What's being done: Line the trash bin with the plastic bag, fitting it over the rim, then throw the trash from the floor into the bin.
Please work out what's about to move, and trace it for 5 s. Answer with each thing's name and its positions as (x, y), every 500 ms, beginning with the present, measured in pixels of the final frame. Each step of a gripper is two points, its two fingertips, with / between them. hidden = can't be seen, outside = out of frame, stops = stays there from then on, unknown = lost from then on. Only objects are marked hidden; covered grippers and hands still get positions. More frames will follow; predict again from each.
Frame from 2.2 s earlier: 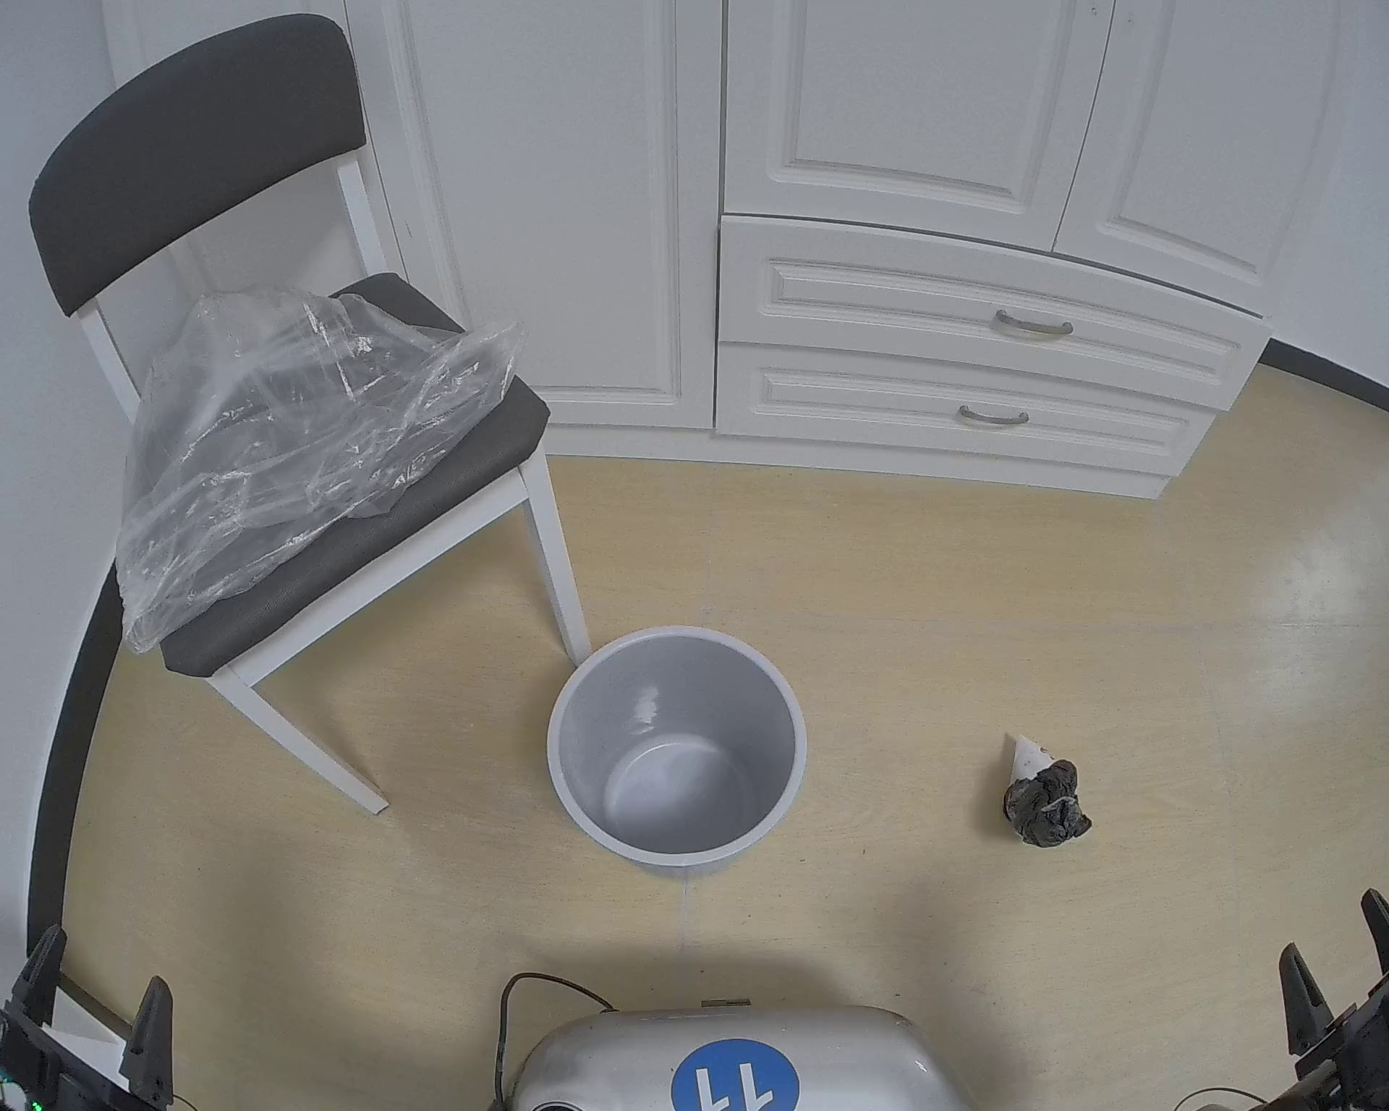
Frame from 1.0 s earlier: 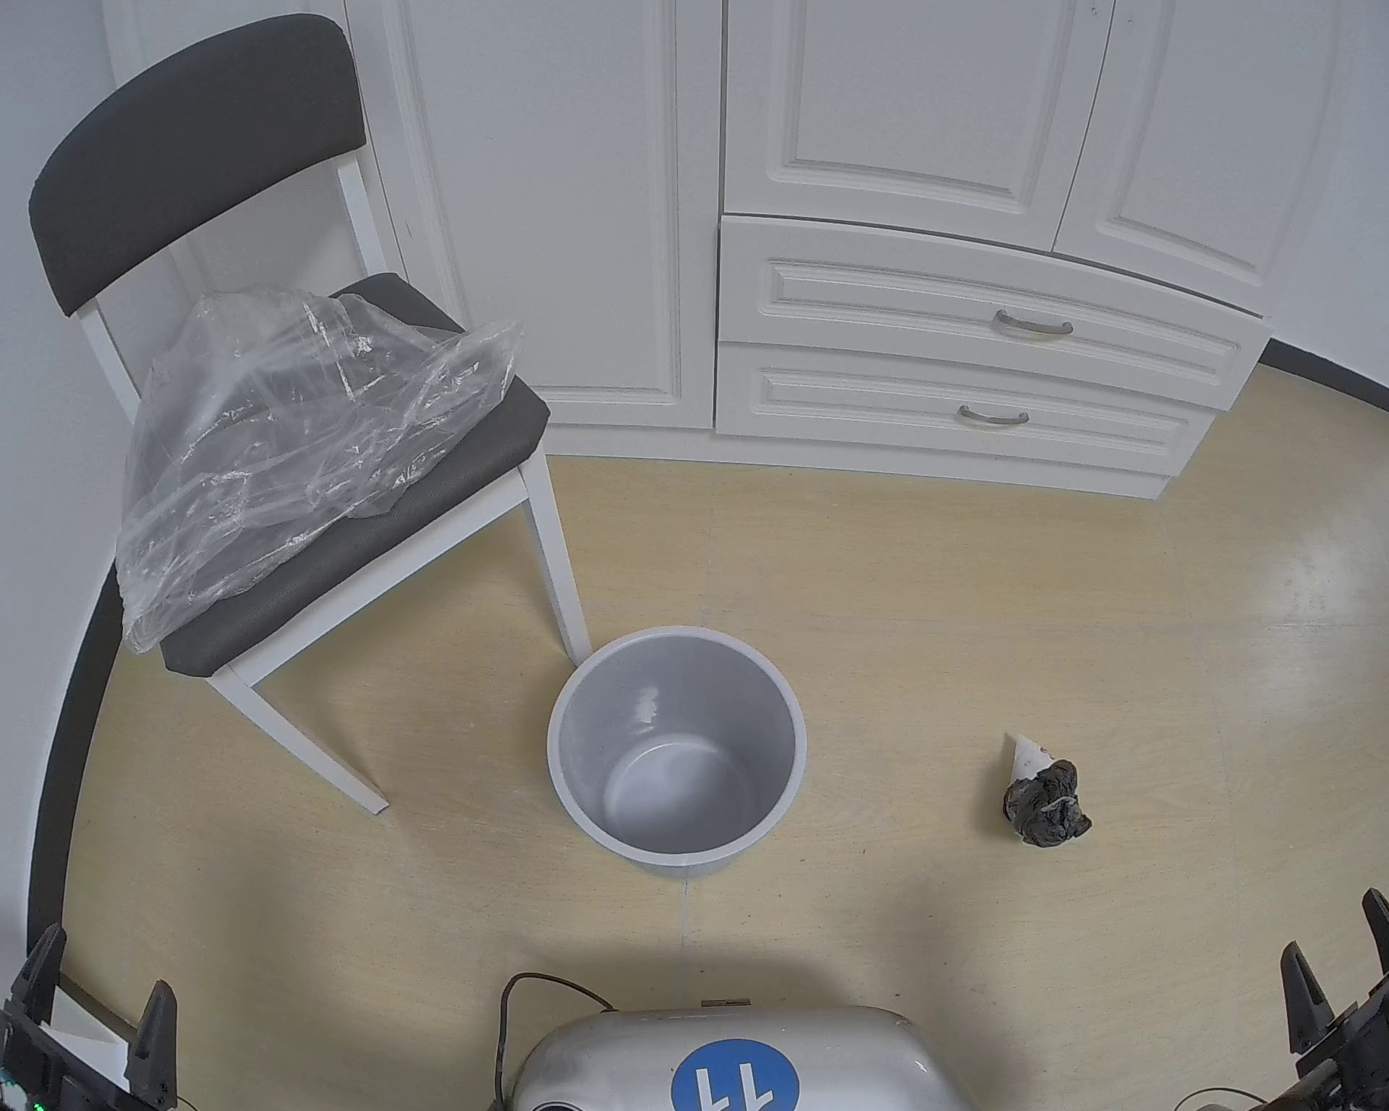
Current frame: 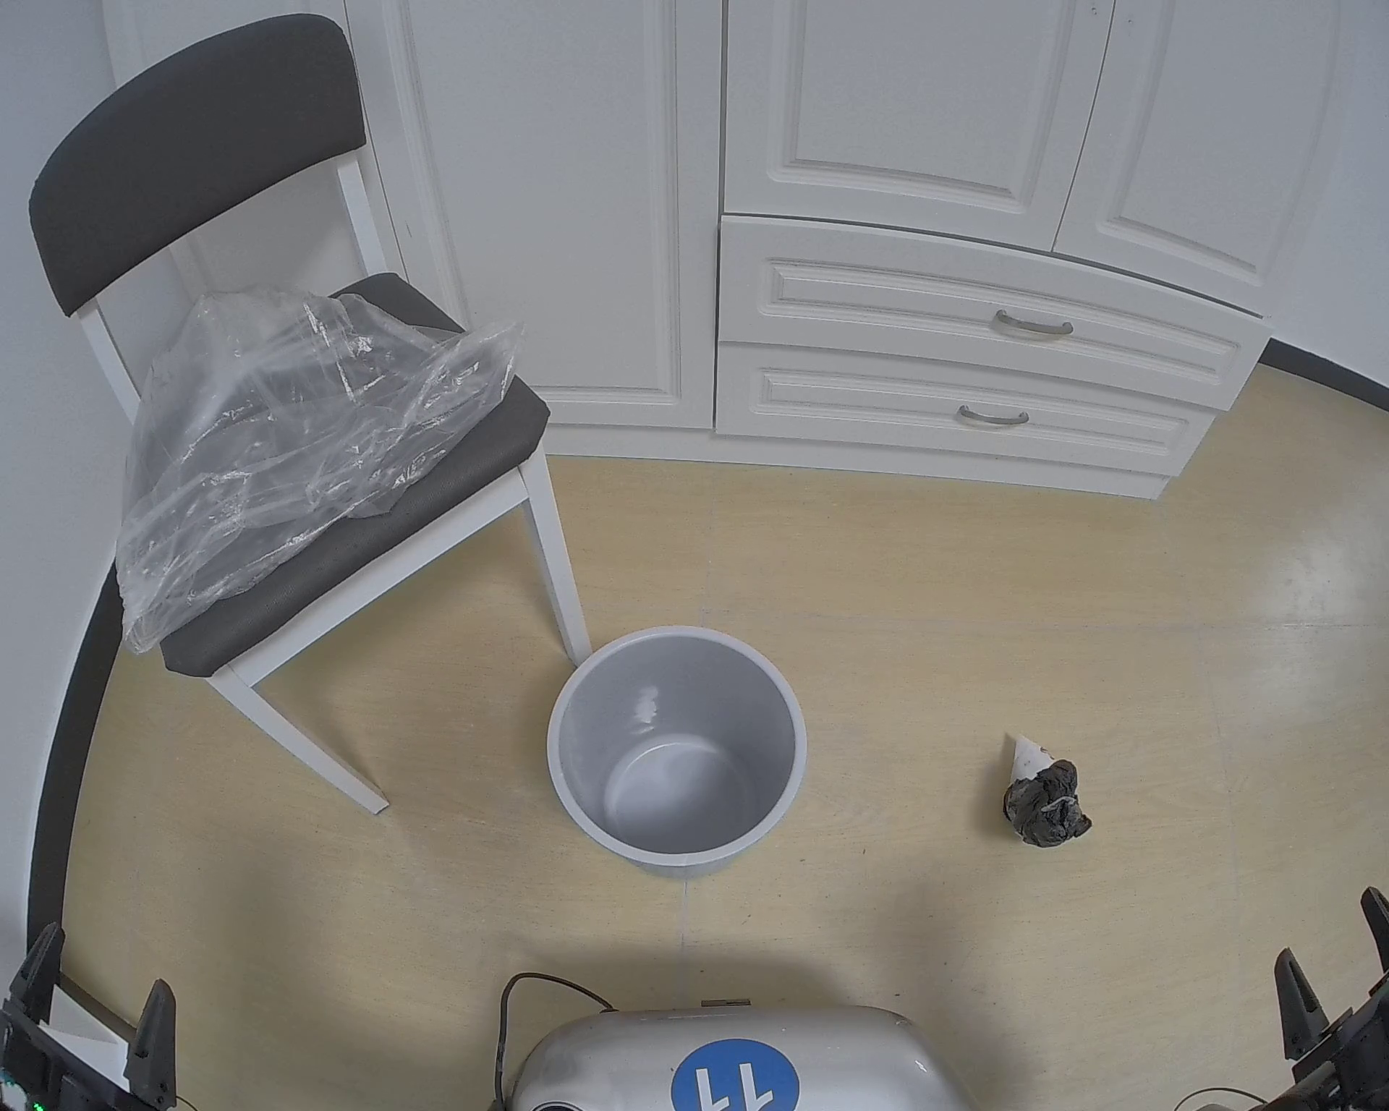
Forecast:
robot's left gripper: (61, 930)/(162, 983) (61, 928)/(165, 985) (28, 893)/(124, 958) outside outside/(23, 596) outside/(69, 616) (32, 566)/(128, 610) (76, 568)/(164, 609) (71, 539)/(159, 571) (71, 534)/(142, 556) (109, 550)/(114, 552)
robot's right gripper: (1286, 953)/(1365, 895) (1290, 949)/(1368, 892) (1343, 913)/outside (1385, 794)/outside (1376, 594)/outside (1267, 622)/(1322, 627) (1196, 615)/(1269, 626) (1182, 622)/(1258, 634) (1188, 612)/(1262, 626) (1189, 613)/(1263, 626) (1182, 632)/(1259, 639)

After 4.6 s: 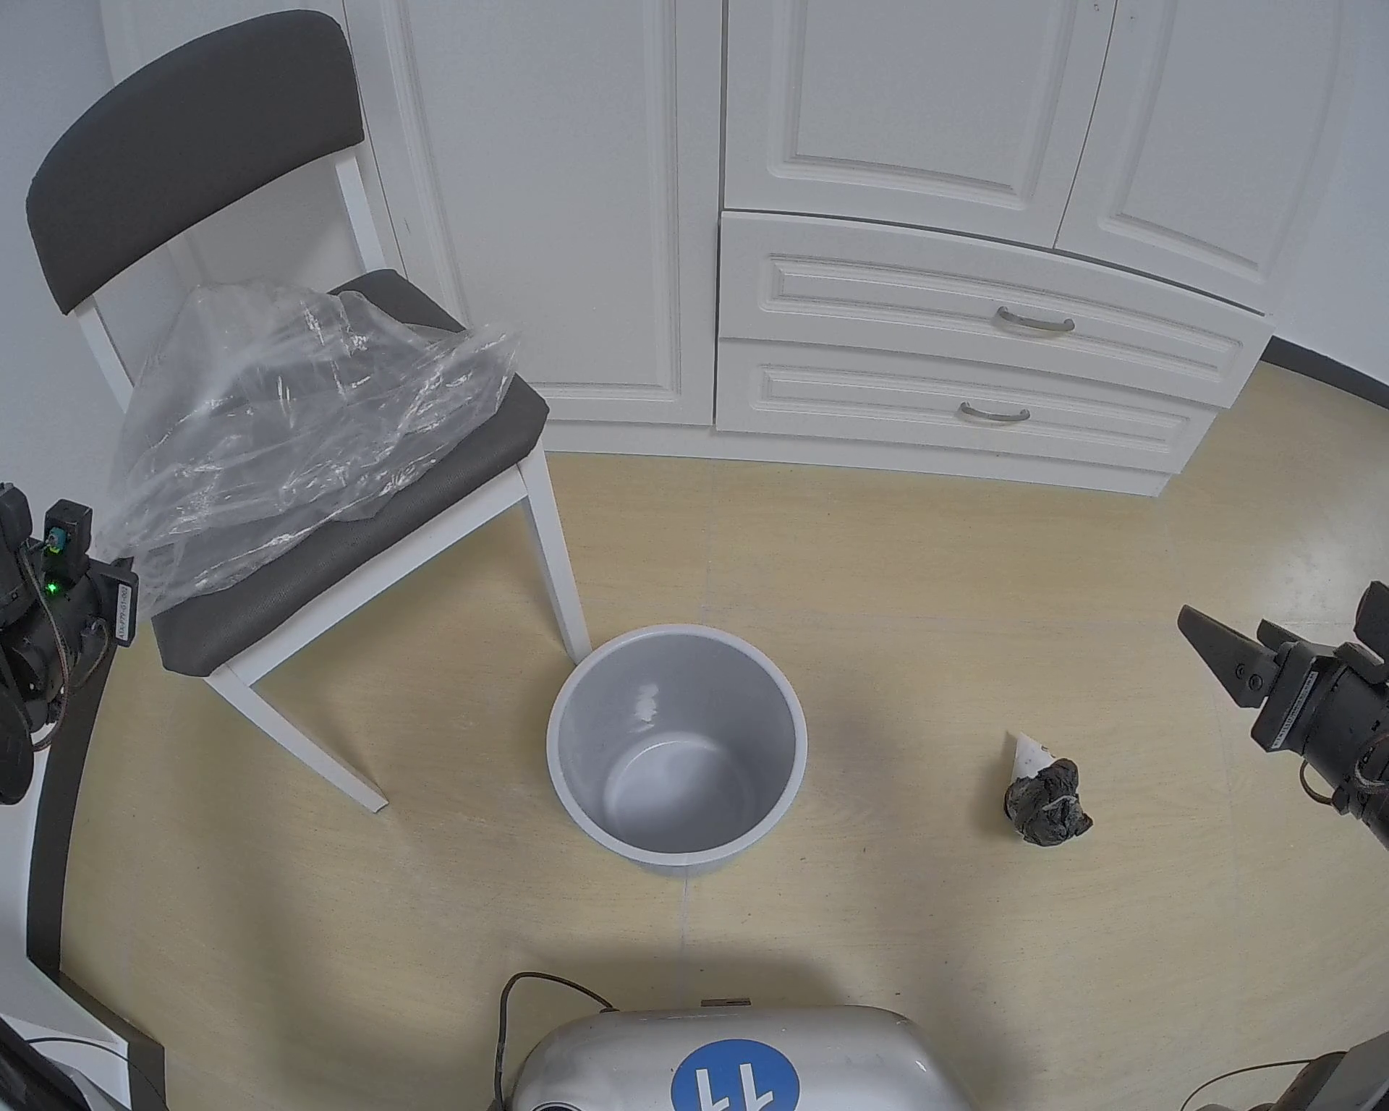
clear plastic bag: (289, 432) (295, 436) (345, 416) (397, 407) (442, 423) (474, 486) (487, 534) (461, 503) (440, 467) (436, 480) (435, 510)
robot's left gripper: (88, 541)/(125, 553) (118, 546)/(124, 547) (172, 461)/(178, 460) (259, 392)/(265, 391) (289, 374)/(296, 372) (273, 358)/(278, 356) (258, 357)/(262, 356) (218, 324)/(220, 323) (176, 302)/(176, 301) (160, 302)/(159, 301) (166, 308)/(163, 306)
robot's right gripper: (1188, 614)/(1262, 627) (1185, 634)/(1263, 637) (1216, 610)/(1293, 601) (1044, 572)/(1143, 573) (964, 659)/(1076, 641) (924, 692)/(1039, 674) (909, 712)/(1025, 691) (847, 739)/(964, 726) (837, 696)/(949, 700) (886, 662)/(994, 665) (834, 710)/(939, 720)

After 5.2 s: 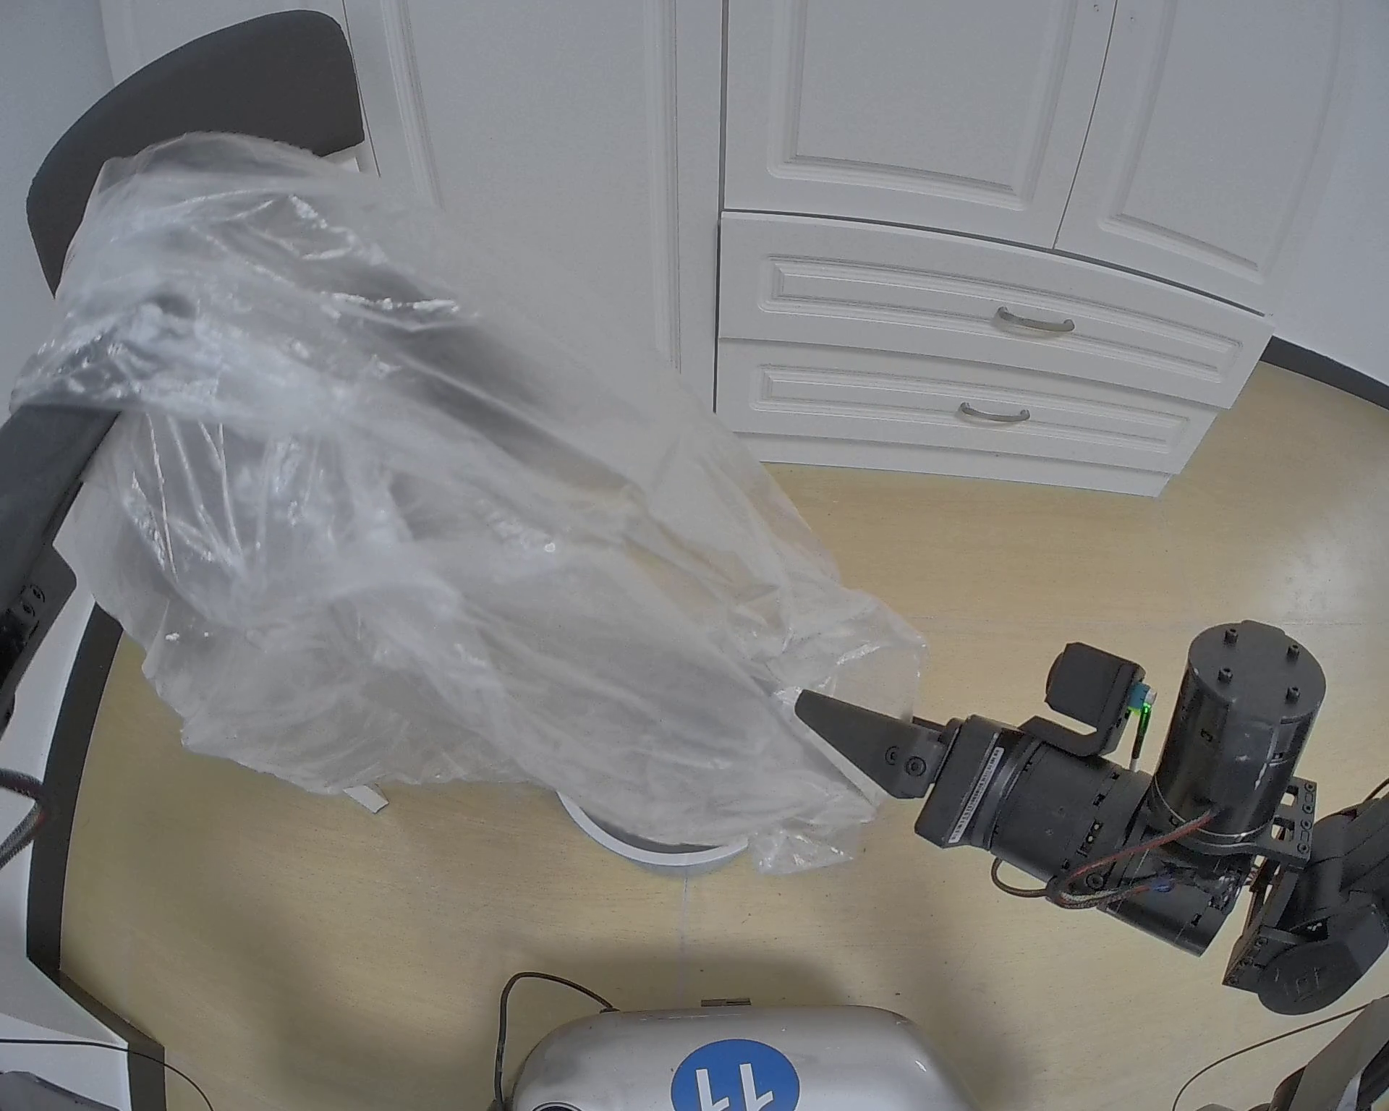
clear plastic bag: (436, 521) (441, 508) (431, 494) (425, 484) (425, 480) (425, 493) (423, 497) (425, 494) (427, 490) (477, 532) (607, 653)
robot's left gripper: (170, 300)/(167, 298) (149, 261)/(145, 258) (101, 230)/(95, 227) (90, 234)/(85, 230) (85, 235)/(79, 232) (99, 244)/(93, 241) (95, 243)/(90, 239) (87, 234)/(81, 231) (94, 239)/(88, 236) (156, 285)/(152, 282) (340, 491)/(343, 494)
robot's right gripper: (807, 702)/(903, 723) (797, 731)/(894, 744) (801, 736)/(899, 747) (840, 656)/(930, 681) (837, 672)/(928, 693) (829, 675)/(918, 694) (823, 676)/(910, 698) (825, 658)/(898, 691) (857, 664)/(876, 673) (885, 654)/(889, 655) (957, 685)/(962, 684)

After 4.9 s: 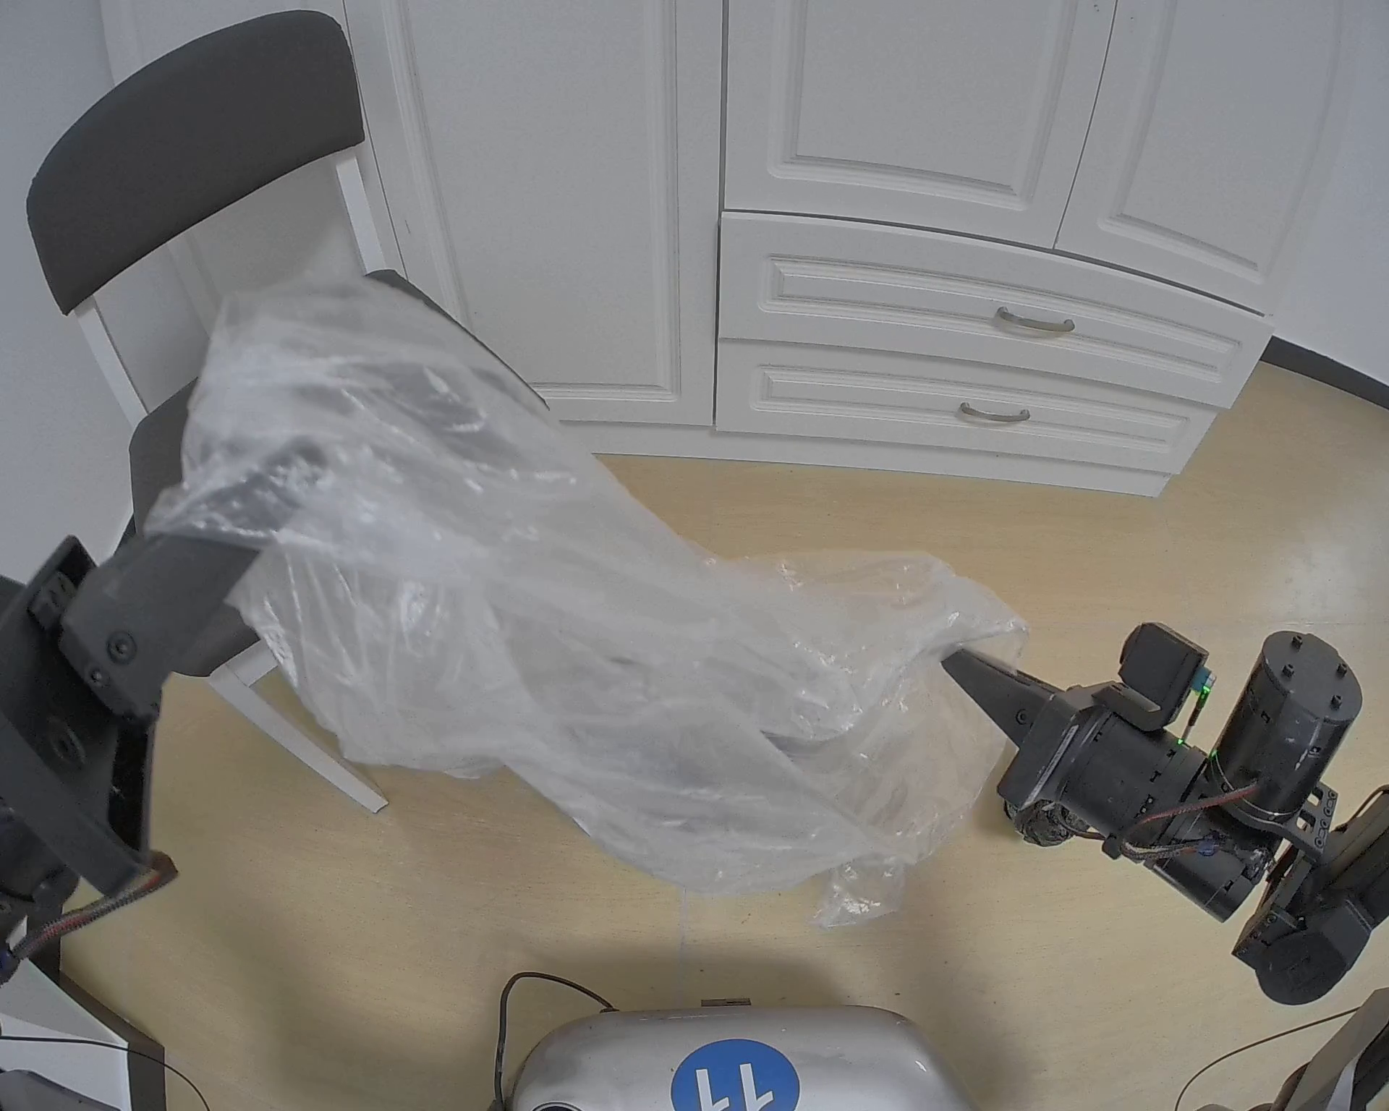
clear plastic bag: (577, 618) (727, 792) (749, 777) (725, 748) (700, 718) (693, 711) (711, 738) (729, 764) (760, 706) (782, 708) (734, 716)
robot's left gripper: (305, 453)/(307, 455) (444, 755)/(451, 763) (389, 740)/(396, 747) (321, 672)/(327, 678) (279, 629)/(285, 634) (271, 633)/(278, 637) (307, 657)/(314, 662) (381, 701)/(388, 708) (486, 627)/(494, 633) (609, 671)/(617, 676) (590, 628)/(598, 633)
robot's right gripper: (950, 654)/(954, 654) (1041, 687)/(1045, 686) (1117, 649)/(1121, 647) (1139, 697)/(1144, 693) (1146, 712)/(1151, 708) (1145, 761)/(1150, 756) (1156, 756)/(1161, 752) (1118, 730)/(1123, 724) (1048, 726)/(1053, 721) (922, 723)/(928, 717) (748, 655)/(754, 655)

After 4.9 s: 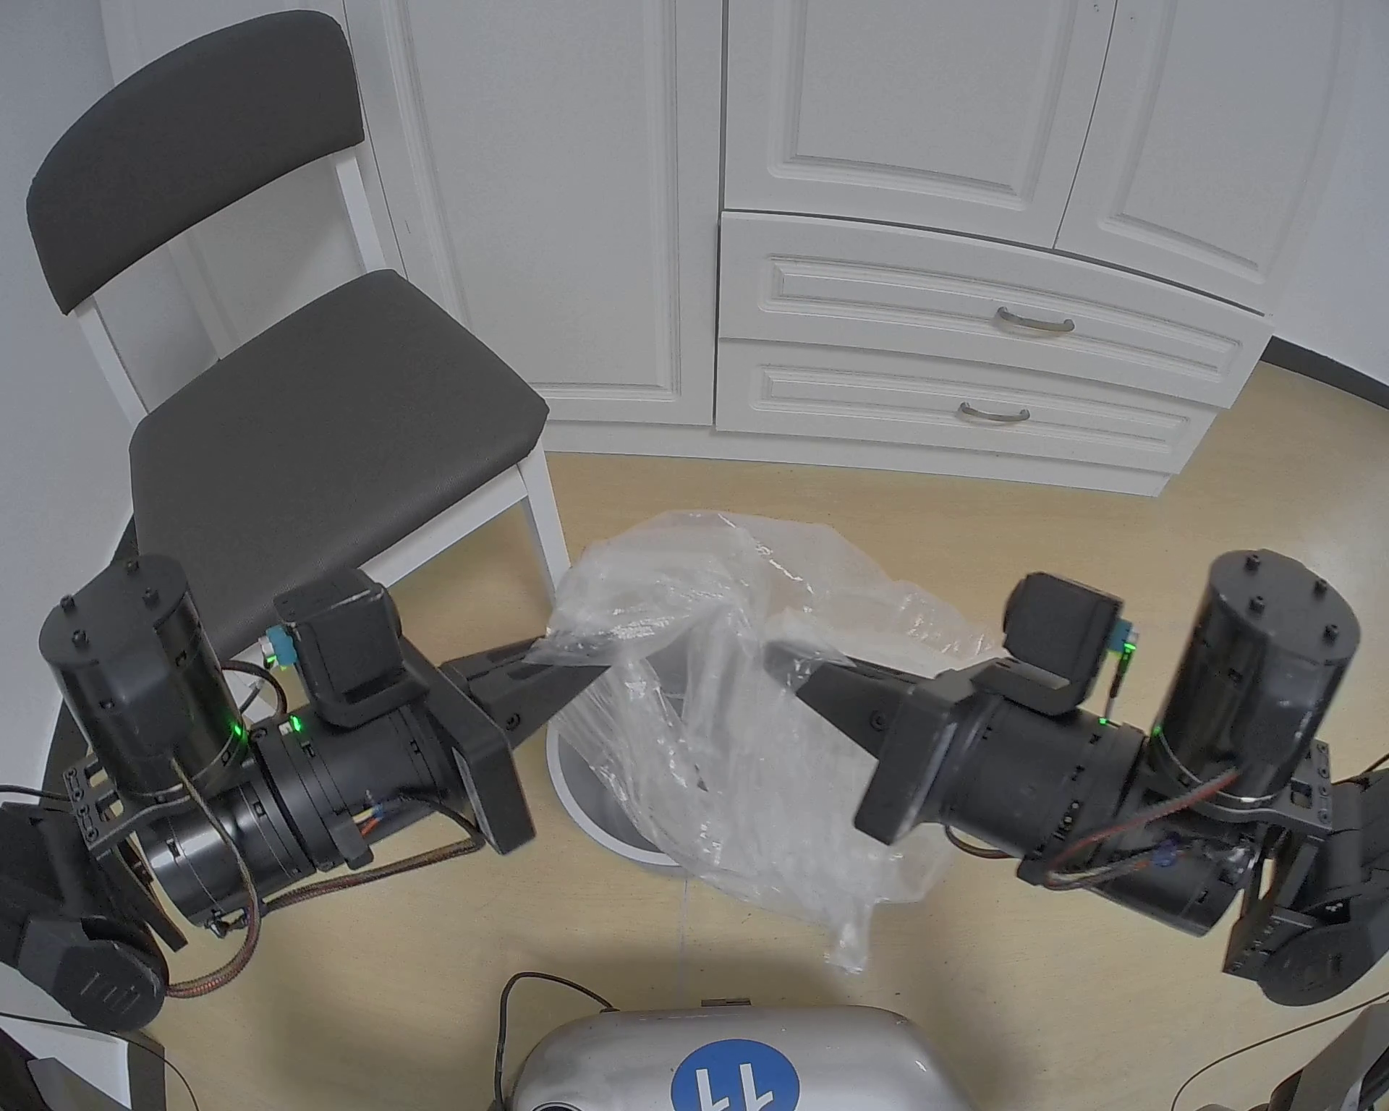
clear plastic bag: (751, 712) (666, 733) (672, 721) (682, 726) (693, 752) (697, 748) (708, 744) (717, 744) (713, 748) (680, 752) (657, 746)
robot's left gripper: (603, 637)/(610, 641) (560, 692)/(567, 696) (580, 646)/(587, 648) (646, 678)/(653, 680) (658, 715)/(664, 716) (677, 672)/(682, 672) (686, 657)/(691, 655) (722, 704)/(727, 703) (706, 698)/(711, 696) (654, 694)/(660, 694) (581, 681)/(587, 682)
robot's right gripper: (772, 656)/(778, 654) (731, 656)/(738, 656) (741, 651)/(747, 651) (745, 702)/(750, 702) (753, 715)/(759, 715) (763, 674)/(768, 676) (767, 655)/(771, 657) (805, 655)/(810, 657) (774, 666)/(778, 668) (699, 686)/(703, 688) (650, 712)/(654, 714)

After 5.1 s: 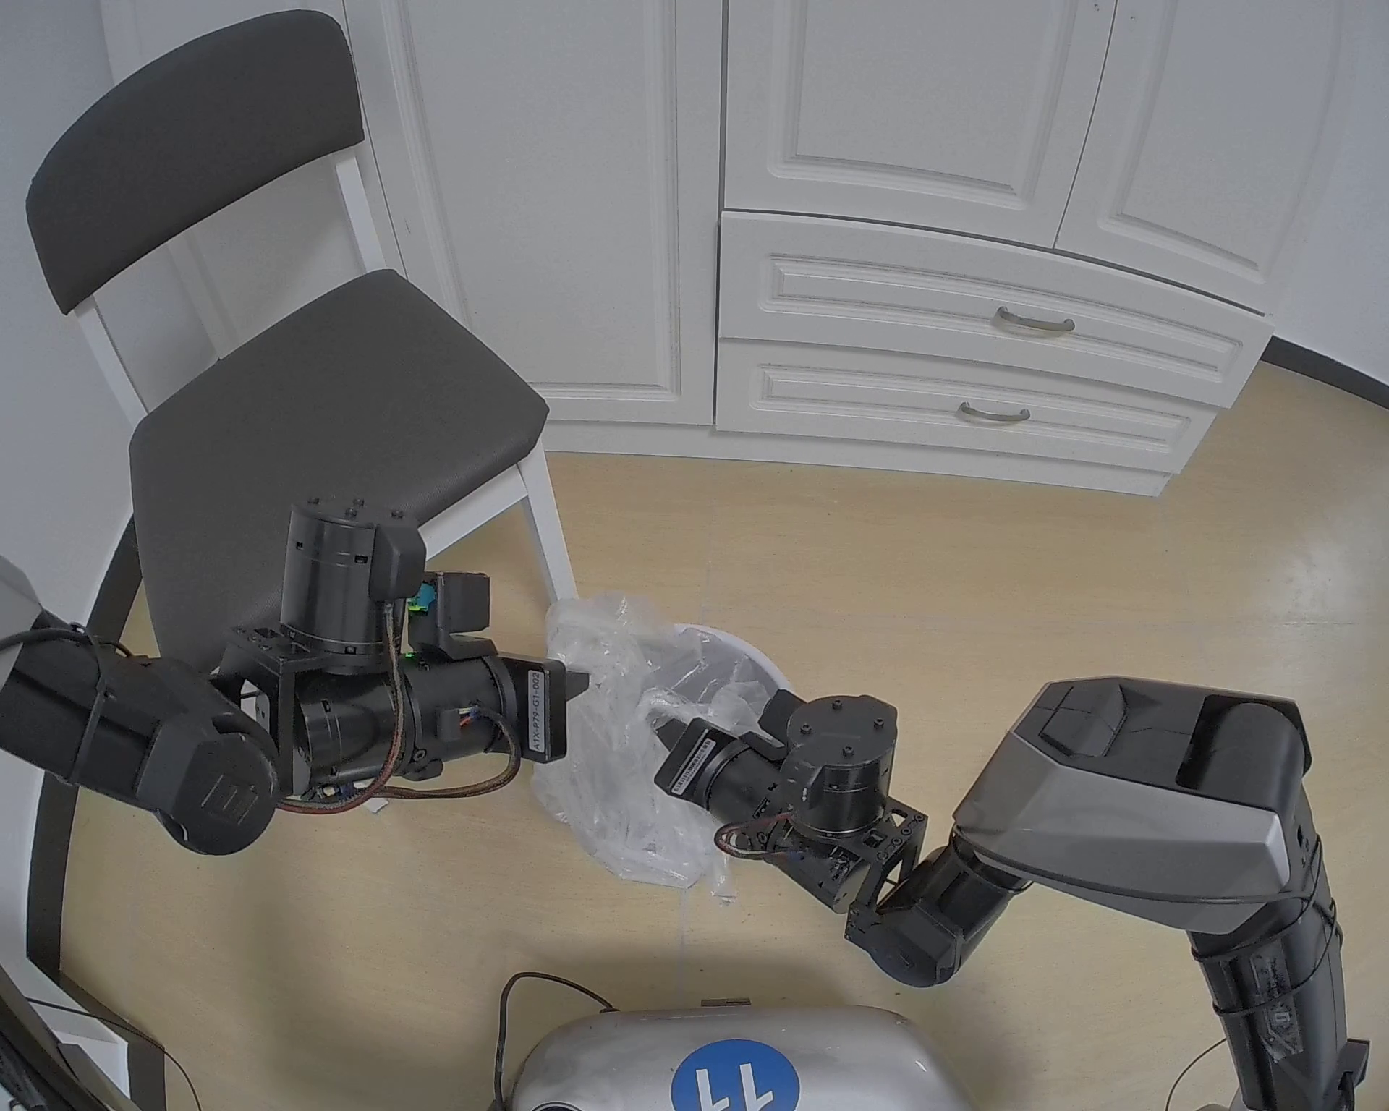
clear plastic bag: (653, 744) (674, 750) (692, 754) (702, 759) (711, 768) (695, 775) (690, 777) (688, 779) (691, 765) (694, 770) (691, 799)
robot's left gripper: (578, 676)/(585, 677) (609, 692)/(615, 693) (692, 723)/(698, 722) (720, 751)/(726, 750) (732, 773)/(737, 771) (643, 731)/(649, 731) (549, 706)/(555, 707) (486, 741)/(490, 743) (475, 728)/(480, 730) (470, 727)/(475, 729) (470, 784)/(475, 787)
robot's right gripper: (652, 715)/(656, 717) (697, 713)/(701, 715) (781, 689)/(785, 690) (794, 677)/(798, 678) (802, 656)/(805, 657) (799, 712)/(804, 712) (854, 763)/(858, 760) (904, 786)/(908, 783) (924, 794)/(928, 791) (948, 831)/(951, 828) (938, 836)/(941, 833)

